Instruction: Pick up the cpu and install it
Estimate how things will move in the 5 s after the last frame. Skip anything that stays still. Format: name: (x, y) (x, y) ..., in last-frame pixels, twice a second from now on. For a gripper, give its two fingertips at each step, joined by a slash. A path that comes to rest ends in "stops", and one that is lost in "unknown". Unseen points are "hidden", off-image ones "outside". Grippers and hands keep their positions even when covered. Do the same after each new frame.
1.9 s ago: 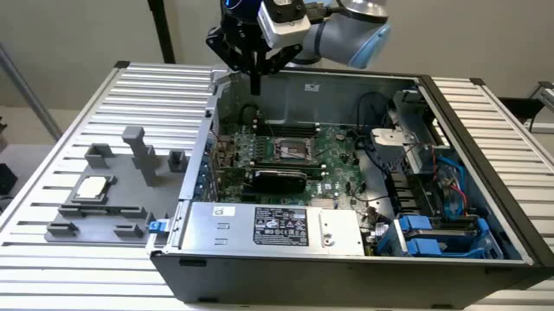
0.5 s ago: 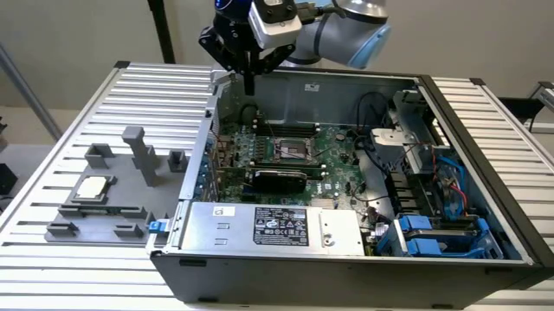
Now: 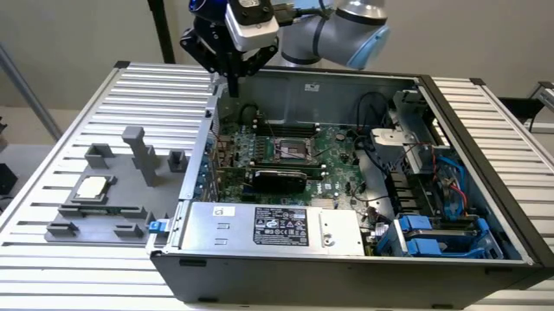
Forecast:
gripper: (237, 95)/(237, 95) (222, 97)/(221, 97) (206, 99)/(206, 99) (190, 100)/(190, 100) (175, 100)/(175, 100) (160, 101)/(159, 101) (145, 102)/(144, 102) (130, 104)/(129, 104) (115, 106)/(115, 106) (102, 109)/(101, 109) (88, 113)/(88, 113)

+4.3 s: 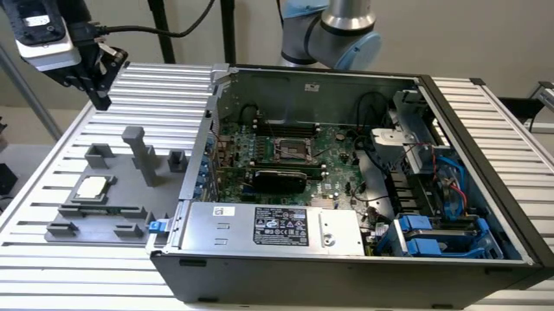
gripper: (107, 108)/(107, 108) (94, 112)/(93, 112) (81, 115)/(80, 115) (68, 119)/(67, 119) (57, 121)/(57, 121) (55, 121)/(55, 121) (55, 121)/(55, 121) (55, 121)/(55, 121) (56, 122)/(54, 121) (64, 122)/(46, 120) (70, 121)/(38, 119)

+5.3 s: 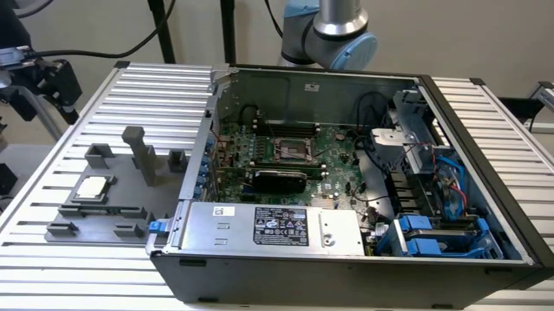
gripper: (73, 123)/(36, 120) (76, 127)/(38, 124) (79, 131)/(41, 128) (81, 135)/(44, 132) (84, 139)/(47, 136) (86, 143)/(50, 140) (88, 147)/(53, 144) (91, 150)/(56, 148) (93, 154)/(58, 151) (95, 158)/(61, 155) (97, 161)/(63, 158)

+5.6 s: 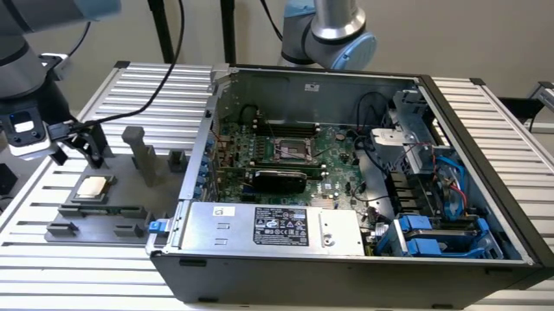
gripper: (99, 166)/(66, 163) (100, 171)/(67, 168) (102, 175)/(69, 173) (104, 179)/(72, 177) (106, 182)/(74, 180) (108, 185)/(76, 183) (109, 188)/(78, 186) stops

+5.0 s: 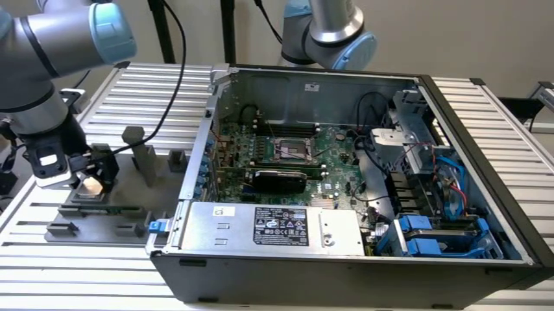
square silver CPU: (93, 187) (93, 187) (93, 187) (93, 187) (92, 187) (91, 187) (89, 184) (85, 178) (79, 170) (73, 162) (67, 154)
gripper: (110, 190)/(79, 187) (110, 190)/(79, 187) (108, 190)/(81, 188) (108, 190)/(81, 188) (106, 191)/(83, 189) (106, 190)/(83, 189) (105, 189)/(81, 187) (101, 182)/(77, 180) (96, 175)/(71, 173) (90, 167)/(65, 165) (86, 158)/(59, 156)

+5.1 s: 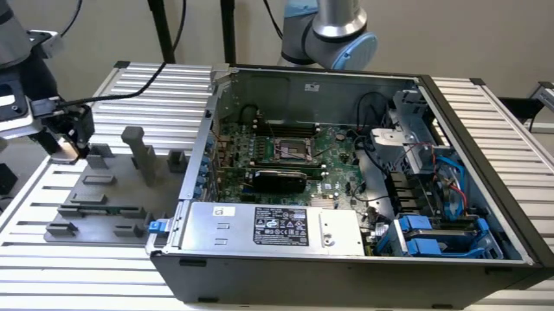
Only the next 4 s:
square silver CPU: (66, 153) (61, 144) (59, 133) (61, 123) (70, 110) (80, 100) (93, 93) (108, 89) (124, 88)
gripper: (85, 156)/(59, 154) (82, 147)/(54, 145) (80, 137)/(51, 135) (83, 126)/(53, 124) (91, 115)/(60, 112) (102, 103)/(70, 101) (115, 96)/(82, 93) (130, 93)/(98, 90) (147, 92)/(114, 89)

